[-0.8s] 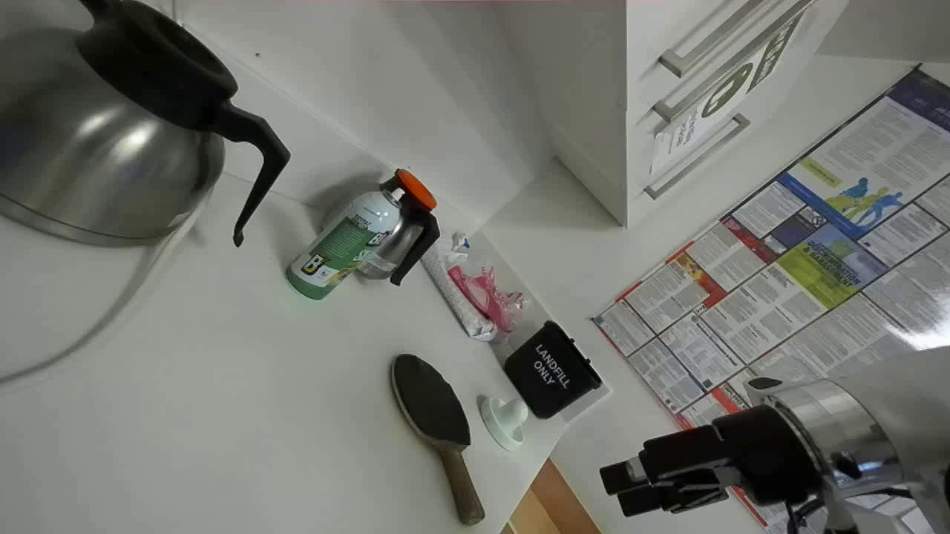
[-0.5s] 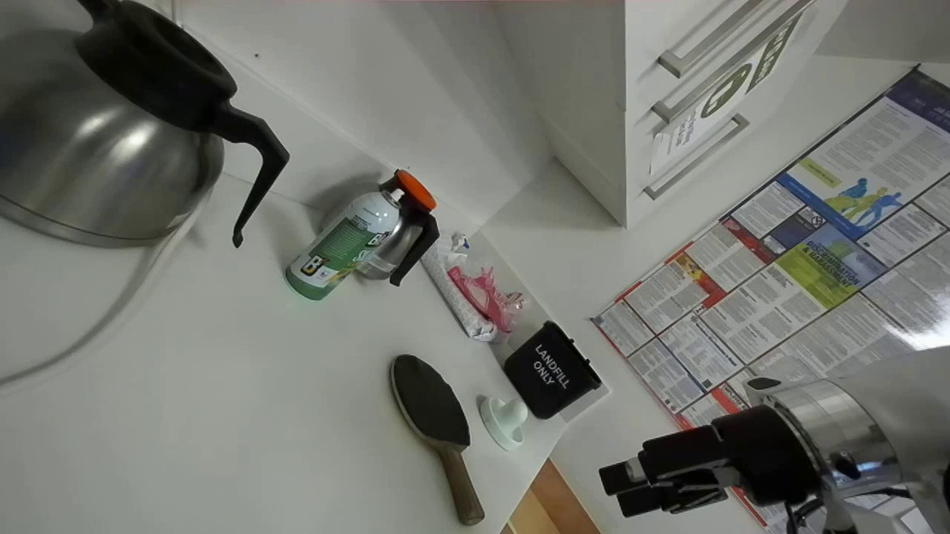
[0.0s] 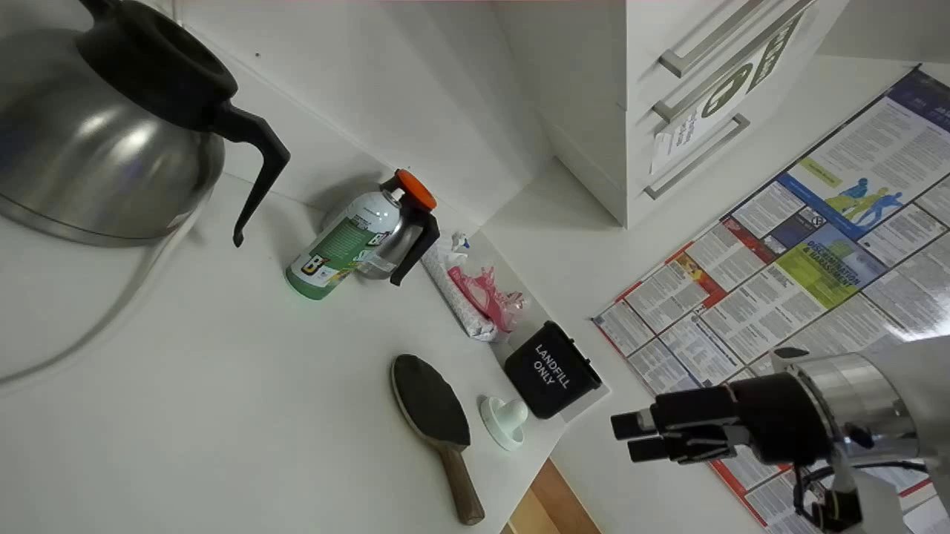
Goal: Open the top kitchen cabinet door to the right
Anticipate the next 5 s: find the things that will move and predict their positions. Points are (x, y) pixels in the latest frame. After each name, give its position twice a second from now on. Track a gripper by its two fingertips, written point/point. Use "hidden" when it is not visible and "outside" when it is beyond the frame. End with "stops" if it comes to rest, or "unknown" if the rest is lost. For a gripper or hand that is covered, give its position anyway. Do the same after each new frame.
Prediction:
gripper: (628, 452)/(613, 432) (687, 321)/(679, 297) (733, 260)/(731, 237) (737, 245)/(736, 218) (757, 171)/(769, 136) (753, 125)/(767, 86) (736, 104)/(745, 66) (732, 89)/(743, 49) (724, 93)/(733, 56) (714, 77)/(717, 61) (712, 69)/(714, 62)

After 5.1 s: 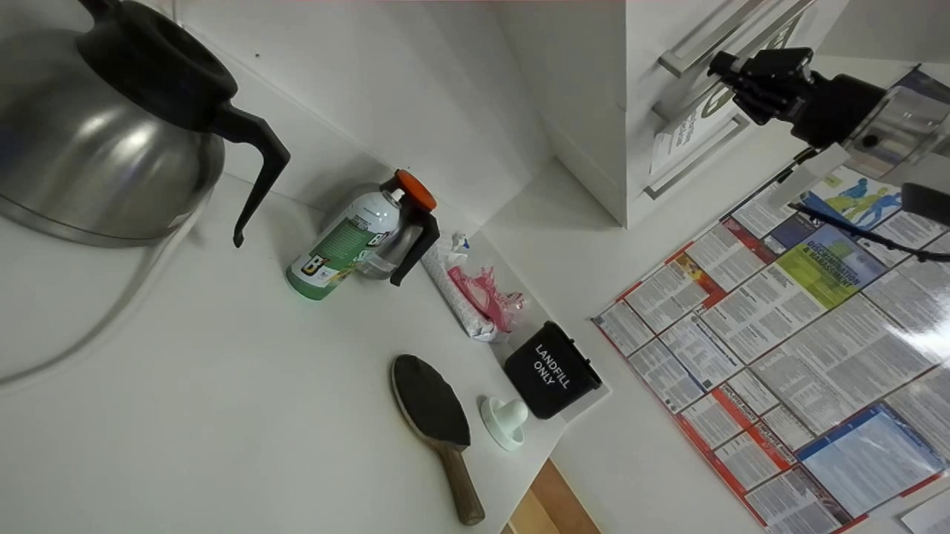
white cabinet door with green sign: (720, 77) (750, 83) (779, 89) (787, 99) (795, 108) (802, 118) (804, 126) (806, 135) (807, 149) (805, 155) (801, 158)
gripper: (712, 69)/(714, 63) (727, 83)/(730, 77) (774, 135)/(778, 131) (799, 174)/(805, 172) (801, 180)/(807, 178) (801, 180)/(808, 178) (802, 183)/(809, 181) (830, 234)/(881, 227) (826, 267)/(887, 252) (846, 255)/(869, 231) outside

